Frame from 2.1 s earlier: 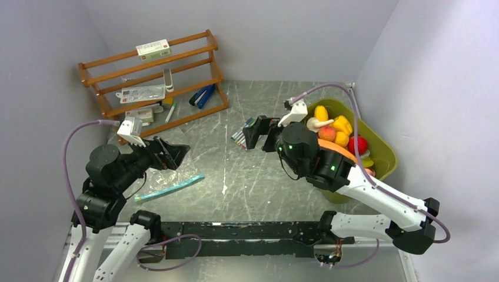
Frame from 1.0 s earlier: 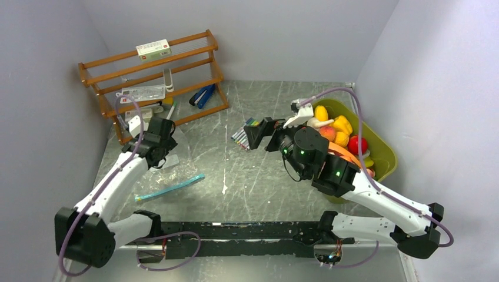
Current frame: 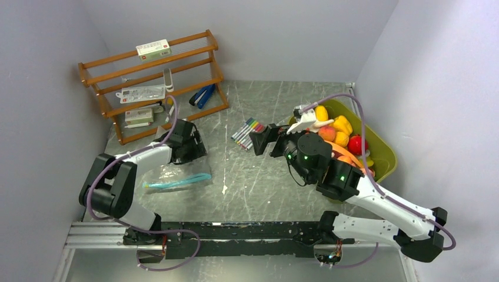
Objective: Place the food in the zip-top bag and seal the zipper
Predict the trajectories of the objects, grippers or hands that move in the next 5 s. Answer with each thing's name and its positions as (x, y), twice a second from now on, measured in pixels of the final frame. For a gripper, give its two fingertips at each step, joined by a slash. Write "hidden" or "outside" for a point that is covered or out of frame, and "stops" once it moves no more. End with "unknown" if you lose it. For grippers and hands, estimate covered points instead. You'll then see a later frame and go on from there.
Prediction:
clear zip-top bag with blue zipper: (175, 159) (178, 160) (182, 161) (183, 161) (183, 161) (185, 160) (196, 154) (209, 143) (218, 133) stops
robot's left gripper: (193, 159)/(206, 154) (200, 143)/(215, 138) (163, 134)/(186, 133) (153, 147)/(178, 149) (154, 145)/(179, 148) (155, 146)/(179, 149) (168, 144)/(190, 155) (189, 144)/(203, 165) (199, 146)/(210, 169) (203, 142)/(213, 164) (204, 139)/(212, 156)
robot's right gripper: (251, 132)/(274, 129) (241, 136)/(261, 134) (218, 145)/(227, 144) (213, 153)/(219, 152) (209, 151)/(214, 152) (210, 155)/(211, 155) (216, 144)/(216, 144) (221, 135)/(221, 135) (234, 119)/(234, 119) (234, 117)/(234, 117) (230, 122)/(230, 122)

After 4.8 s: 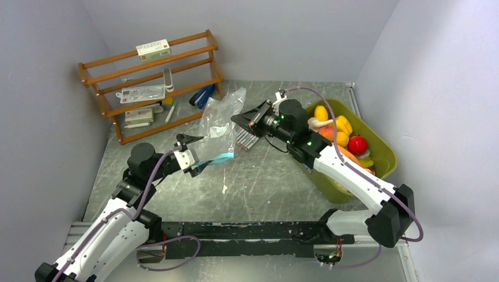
clear zip-top bag with blue zipper: (218, 130) (215, 131) (210, 142) (206, 149) (201, 150) (199, 154) (201, 153) (209, 143) (209, 146) (201, 141) (194, 137)
robot's left gripper: (204, 138)/(213, 157) (204, 140)/(210, 153) (205, 144)/(205, 145) (196, 135)/(197, 135) (192, 133)/(192, 133) (196, 144)/(197, 144) (198, 144)/(198, 144) (186, 131)/(187, 131) (196, 142)/(197, 142) (196, 141)/(196, 141) (187, 129)/(187, 129)
robot's right gripper: (232, 118)/(232, 118) (229, 123)/(229, 123) (229, 128)/(229, 128) (240, 130)/(248, 136) (228, 139)/(237, 142) (202, 138)/(212, 140) (204, 142)/(208, 143) (235, 133)/(235, 133) (230, 143)/(231, 143) (215, 147)/(232, 145) (228, 129)/(250, 130)

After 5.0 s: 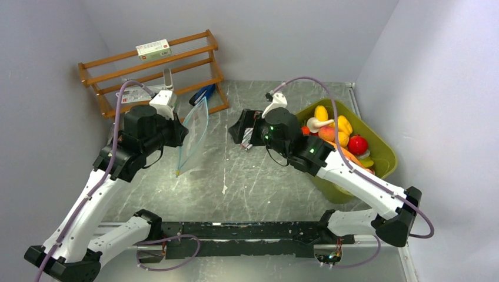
clear zip-top bag with blue zipper: (194, 138) (199, 151) (199, 155) (197, 155) (195, 155) (194, 154) (194, 154) (194, 154) (195, 154) (197, 151) (200, 150)
yellow toy mango: (321, 114) (321, 114) hidden hidden hidden hidden hidden hidden (277, 104) (250, 113) (218, 127)
robot's left gripper: (187, 129)/(187, 129) (191, 146)/(192, 146) (192, 146)/(193, 146) (192, 146)/(192, 146) (192, 146)/(192, 146) (192, 146)/(192, 146) (191, 145)/(191, 146) (191, 145)/(192, 145) (190, 145)/(191, 145) (193, 138)/(194, 138) (197, 138)/(197, 138)
robot's right gripper: (230, 128)/(253, 128) (271, 118)/(296, 120) (304, 114)/(321, 117) (317, 108)/(329, 110) (314, 109)/(327, 109) (317, 113)/(327, 112) (314, 111)/(325, 111) (307, 103)/(318, 103) (285, 98)/(297, 96) (247, 116)/(256, 109) (218, 127)/(223, 117)

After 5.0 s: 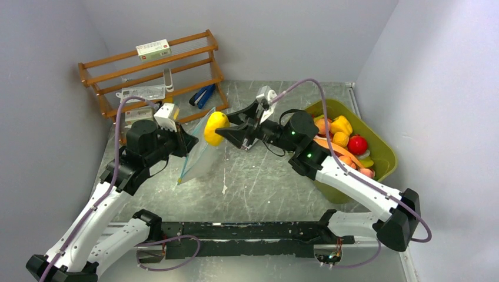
clear zip-top bag with blue zipper: (200, 150) (201, 153) (200, 158) (204, 158) (205, 161) (203, 161) stops
yellow toy mango: (216, 129) (204, 128) (207, 142) (215, 147) (215, 153) (197, 163) (194, 169) (193, 171) (194, 171) stops
robot's right gripper: (217, 128)/(222, 118) (204, 128)/(210, 117) (204, 143)/(210, 132) (213, 147)/(219, 137) (213, 154)/(219, 144) (210, 162)/(218, 148) (206, 157)/(215, 144) (234, 131)/(243, 125) (292, 120)/(304, 120) (316, 119)/(329, 121) (317, 119)/(335, 123)

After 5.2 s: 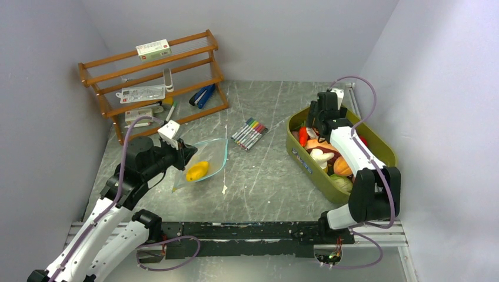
orange-pink toy peach: hidden hidden hidden hidden (266, 118) (241, 135) (217, 151) (211, 155) stops
robot's right gripper: (314, 122)/(332, 126) (315, 124)/(330, 128) (318, 121)/(331, 124) (315, 115)/(329, 118) (271, 117)/(284, 116) (233, 140)/(243, 134) (208, 158)/(217, 148) (206, 160)/(217, 151) (209, 158)/(220, 150) stops

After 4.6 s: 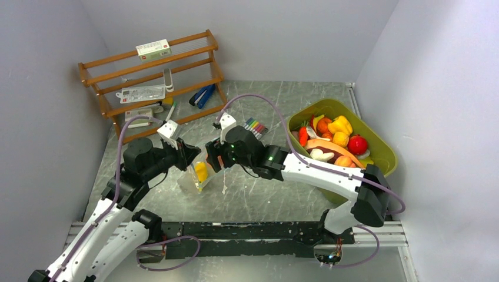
robot's right gripper: (207, 159)/(222, 149) (208, 154)/(223, 144) (237, 130)/(255, 124) (289, 115)/(303, 119) (305, 120)/(320, 123) (305, 125)/(316, 126) (303, 127)/(313, 127) (309, 131)/(319, 132) (312, 132)/(316, 133) (315, 132)/(317, 133) (311, 119)/(313, 119)

